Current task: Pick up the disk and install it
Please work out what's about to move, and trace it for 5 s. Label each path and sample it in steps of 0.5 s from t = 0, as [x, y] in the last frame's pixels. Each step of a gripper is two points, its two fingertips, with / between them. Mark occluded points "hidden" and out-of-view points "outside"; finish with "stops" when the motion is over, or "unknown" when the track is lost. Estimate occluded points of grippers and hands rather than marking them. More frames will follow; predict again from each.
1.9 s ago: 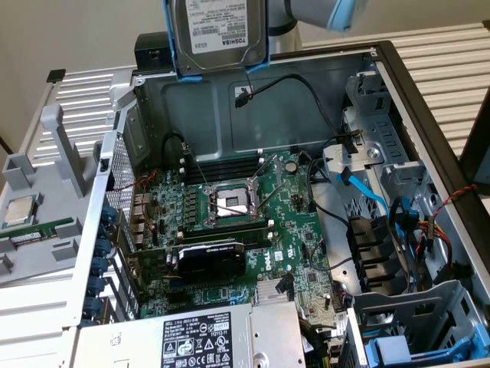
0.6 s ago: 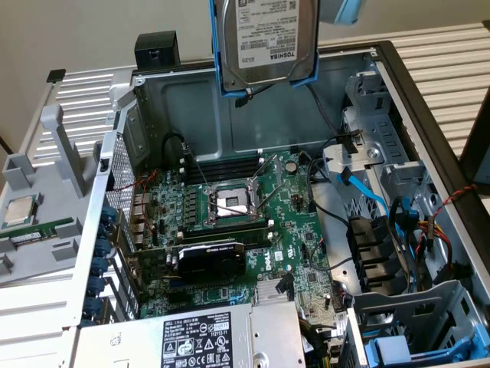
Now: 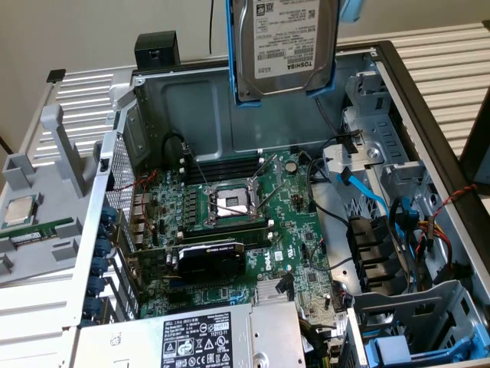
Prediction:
hard disk in blue caddy: [283, 28] [300, 35] [318, 38] [337, 38] [366, 17] [389, 6] [410, 2] [427, 4] [442, 6] [458, 9] [473, 11]

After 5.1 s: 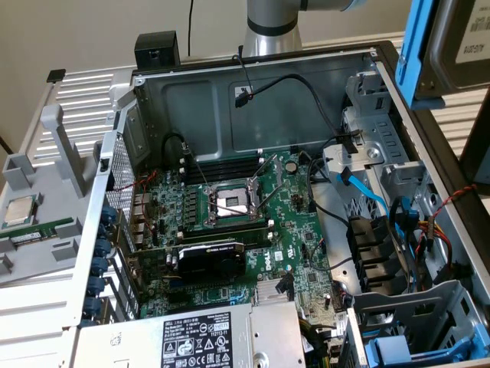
hard disk in blue caddy: [476, 11] [480, 18] [485, 32] [488, 46] [488, 51] [488, 52] [488, 54] [488, 61] [488, 68] [488, 76] [487, 86]

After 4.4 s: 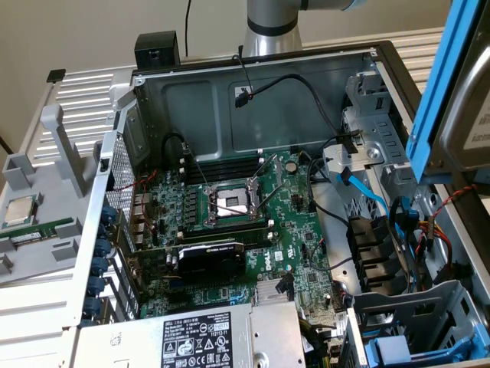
hard disk in blue caddy: [488, 74] [487, 84] [486, 95] [485, 106] [481, 119] [483, 139] [483, 153] [481, 158] [476, 167] [472, 177] [466, 187]
black two-finger gripper: outside outside outside outside outside outside [486, 138]/[478, 127] [484, 145]/[475, 134] [478, 159]/[469, 148] [471, 175]/[463, 163] [464, 189]/[456, 177]

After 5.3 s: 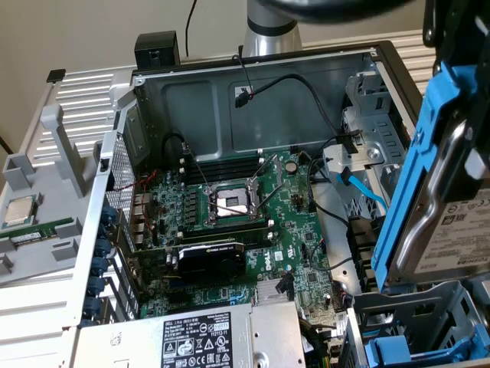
hard disk in blue caddy: [462, 192] [455, 202] [451, 208] [453, 212] [453, 215] [449, 218] [447, 221] [446, 223] [444, 227] [442, 232] [439, 236]
black two-finger gripper: [459, 198]/[451, 186] [449, 209]/[442, 197] [444, 217]/[438, 205] [445, 221]/[439, 208] [444, 223]/[438, 211] [440, 226]/[434, 213] [438, 228]/[432, 216] [435, 231]/[430, 219] [433, 235]/[428, 223] [430, 240]/[426, 228] [428, 245]/[423, 232]

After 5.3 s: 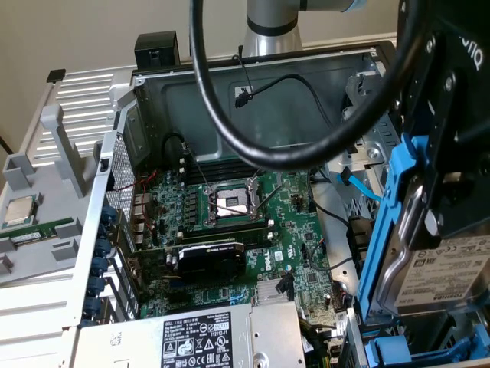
black two-finger gripper: [427, 247]/[423, 234] [428, 249]/[423, 236] [427, 249]/[422, 236] [427, 249]/[422, 236] [427, 249]/[423, 236] [428, 249]/[423, 236] [429, 248]/[424, 235] [426, 251]/[422, 238] [423, 254]/[419, 241] [420, 253]/[416, 240] [419, 254]/[415, 241]

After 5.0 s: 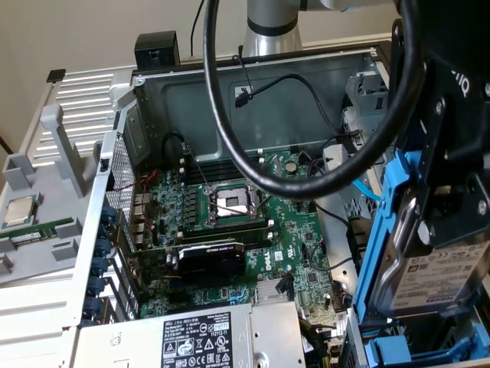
hard disk in blue caddy: [432, 245] [431, 245] [431, 245] [432, 247] [433, 248] [434, 250] [435, 251] [435, 252] [435, 253] stops
black two-finger gripper: [419, 254]/[415, 241] [419, 254]/[414, 241] [419, 254]/[415, 241] [420, 256]/[416, 243] [421, 258]/[417, 245] [422, 260]/[418, 247] [423, 261]/[419, 248] [423, 262]/[419, 249] [423, 263]/[419, 250] stops

